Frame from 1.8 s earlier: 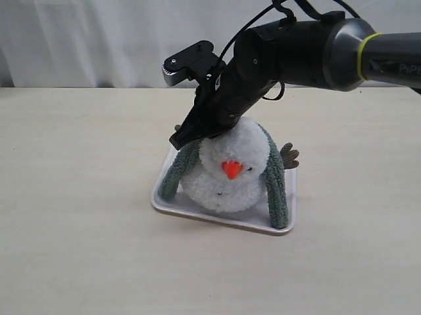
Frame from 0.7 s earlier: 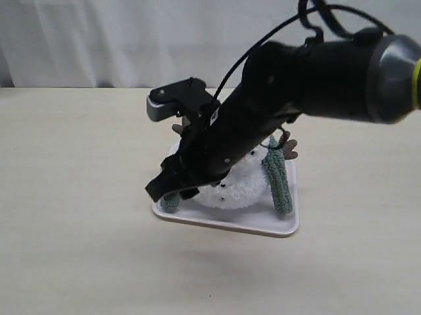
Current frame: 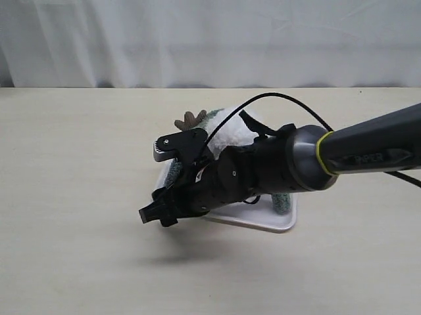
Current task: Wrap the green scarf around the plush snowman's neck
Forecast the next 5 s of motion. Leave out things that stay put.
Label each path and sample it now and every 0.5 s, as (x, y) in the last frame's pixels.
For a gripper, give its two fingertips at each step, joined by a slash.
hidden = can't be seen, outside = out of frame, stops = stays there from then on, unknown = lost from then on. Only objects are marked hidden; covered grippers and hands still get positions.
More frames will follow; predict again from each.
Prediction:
white plush snowman: (230, 156) (229, 147) stops
robot's right gripper: (157, 211)/(190, 198) (136, 228)/(168, 207) (153, 218)/(168, 199) (195, 220)/(205, 198) (146, 220)/(157, 198) (136, 166)/(138, 164) (155, 175)/(157, 173) (161, 204)/(162, 202) (116, 184)/(118, 182) (296, 136)/(315, 133) (285, 167)/(306, 172)

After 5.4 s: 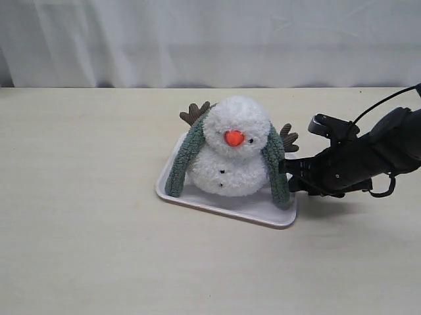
green fleece scarf: (228, 156) (230, 158) (230, 171) (231, 173) (231, 173) (231, 173) (231, 173) (231, 173) (230, 172) (228, 169) (232, 171)
white plush snowman: (232, 146) (234, 150) (233, 164) stops
white rectangular tray: (230, 177) (232, 182) (231, 195) stops
robot's right gripper: (289, 187)/(310, 192) (295, 189)/(300, 190) (294, 192)/(298, 192) (292, 176)/(313, 174) (286, 129)/(311, 122) (201, 228)/(233, 208) (174, 246)/(209, 224) (149, 219)/(184, 203) (159, 224)/(193, 211) (174, 208)/(176, 207) (173, 220)/(176, 218)

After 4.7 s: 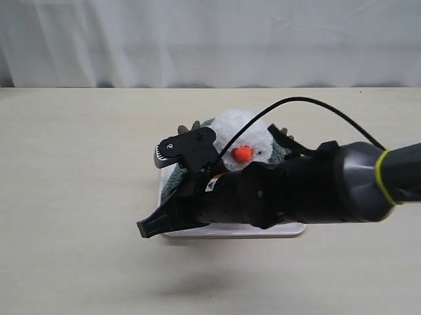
green fleece scarf: (228, 169) (234, 173) (241, 177) (242, 179) (242, 180) (242, 183) (242, 184) (243, 188) (242, 191) (242, 189) (242, 187)
robot's right gripper: (170, 206)/(173, 204) (203, 228)/(205, 225) (249, 226)/(250, 223) (260, 233)/(262, 231) (258, 238)/(267, 225) (226, 183)/(232, 177) (199, 118)/(201, 116) (206, 139)/(209, 137) (203, 151)/(205, 150) (206, 115)/(208, 114) (283, 140)/(309, 128)

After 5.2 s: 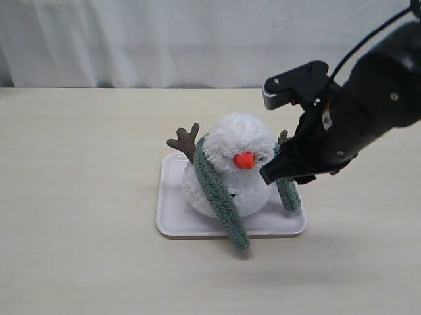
green fleece scarf: (242, 187) (242, 187) (242, 188) (241, 191) (239, 196) (237, 199) (235, 200) (234, 200) stops
robot's right gripper: (285, 174)/(312, 161) (273, 190)/(295, 176) (277, 195)/(280, 193) (291, 191)/(293, 190) (278, 214)/(281, 212) (266, 234)/(268, 232) (258, 238)/(260, 237) (250, 239)/(252, 238) (239, 238)/(243, 236) (222, 282)/(241, 272) (201, 267)/(222, 254)

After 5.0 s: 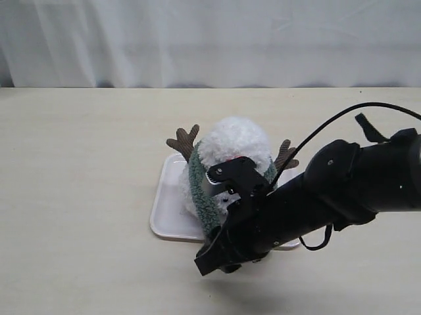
green fleece scarf: (232, 199) (232, 197) (233, 197) (233, 195) stops
robot's right gripper: (200, 263)/(221, 249) (201, 240)/(223, 226) (208, 250)/(227, 238) (214, 237)/(216, 234) (239, 233)/(240, 230) (248, 225)/(248, 222) (250, 224)/(250, 219) (250, 224)/(266, 190) (296, 187)/(309, 168) (420, 217)/outside outside

